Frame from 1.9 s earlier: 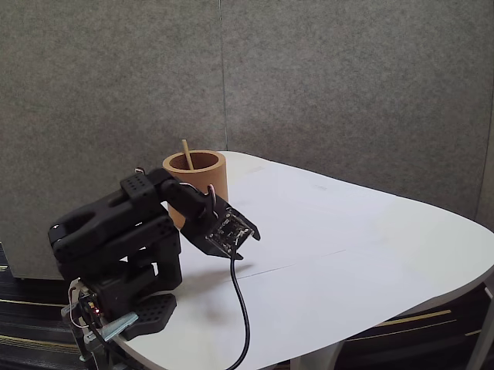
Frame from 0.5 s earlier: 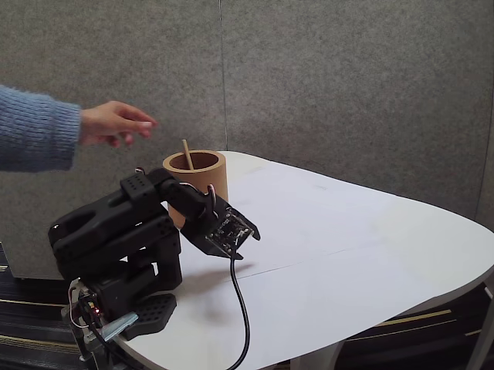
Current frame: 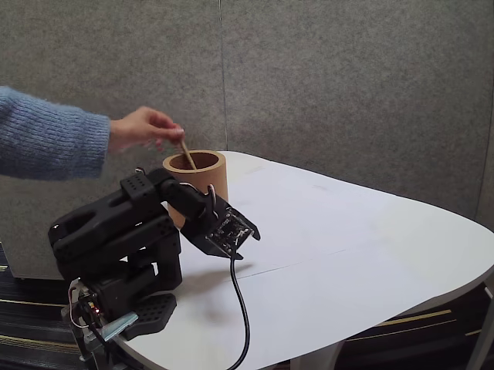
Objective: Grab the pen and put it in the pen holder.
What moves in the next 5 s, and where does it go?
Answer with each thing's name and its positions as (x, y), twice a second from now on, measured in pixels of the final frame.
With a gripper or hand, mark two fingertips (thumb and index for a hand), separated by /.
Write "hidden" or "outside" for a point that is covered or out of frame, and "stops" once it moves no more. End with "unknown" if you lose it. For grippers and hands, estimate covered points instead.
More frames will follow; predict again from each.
light brown wooden pen: (194, 168) hidden (352, 215) (318, 247) (304, 260) stops
black robot gripper: (259, 239)/(242, 258) (259, 239)/(242, 258) (259, 239)/(242, 258) (259, 239)/(242, 258) (259, 239)/(242, 258) (259, 239)/(242, 258) (259, 239)/(242, 258) (259, 239)/(242, 258) (264, 212)/(249, 234) (275, 166)/(263, 191) (288, 165)/(274, 191)
human hand: (182, 133)/(180, 127) outside (357, 224)/(370, 230) outside outside outside outside outside outside outside outside

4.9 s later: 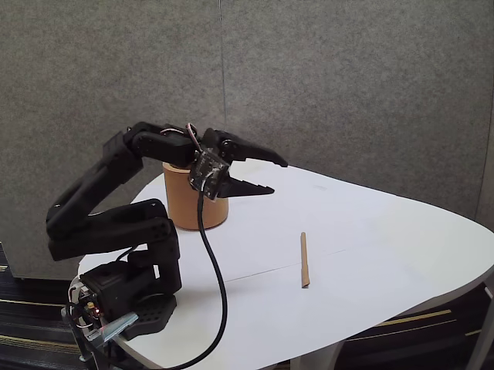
black robot gripper: (286, 165)/(273, 191) (294, 166)/(279, 190) (300, 183)/(281, 202) (306, 199)/(284, 214) (312, 216)/(286, 225) (313, 234)/(287, 241) (313, 253)/(288, 257) (316, 262)/(291, 265) (314, 267)/(289, 269) (317, 267)/(293, 268) (306, 267)/(294, 268)

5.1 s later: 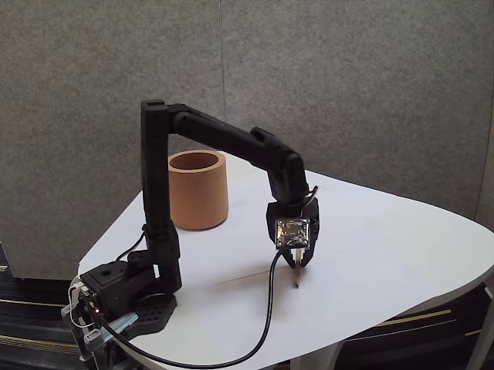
light brown wooden pen: (298, 260) (298, 260) (284, 259) (285, 216) (263, 171) (239, 146) (229, 118) (224, 100) (218, 105) (206, 127) (200, 139)
black robot gripper: (303, 267)/(294, 268) (303, 267)/(294, 268) (288, 267)/(280, 267) (290, 224)/(281, 225) (269, 178)/(262, 180) (249, 144)/(245, 152) (241, 112)/(243, 119) (230, 90)/(236, 95) (223, 93)/(229, 96) (210, 109)/(216, 112) (203, 122)/(209, 125)

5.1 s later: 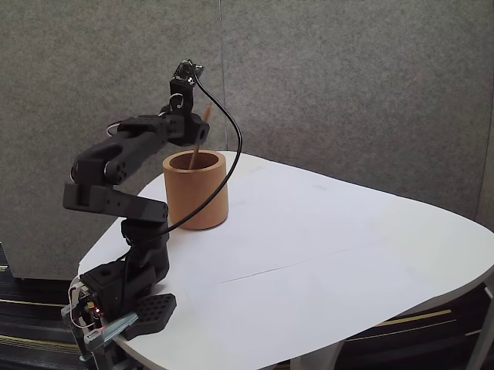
light brown wooden pen: (199, 141) (198, 143) (191, 153) (205, 176) stops
black robot gripper: (202, 124)/(208, 127) (201, 127)/(207, 130) (188, 130)/(199, 133) (170, 126)/(201, 133) (183, 118)/(214, 125) (219, 86)/(251, 99) (235, 119)/(264, 143) (260, 146)/(268, 182) (267, 188)/(254, 222) (262, 224)/(239, 247) (262, 224)/(239, 247)

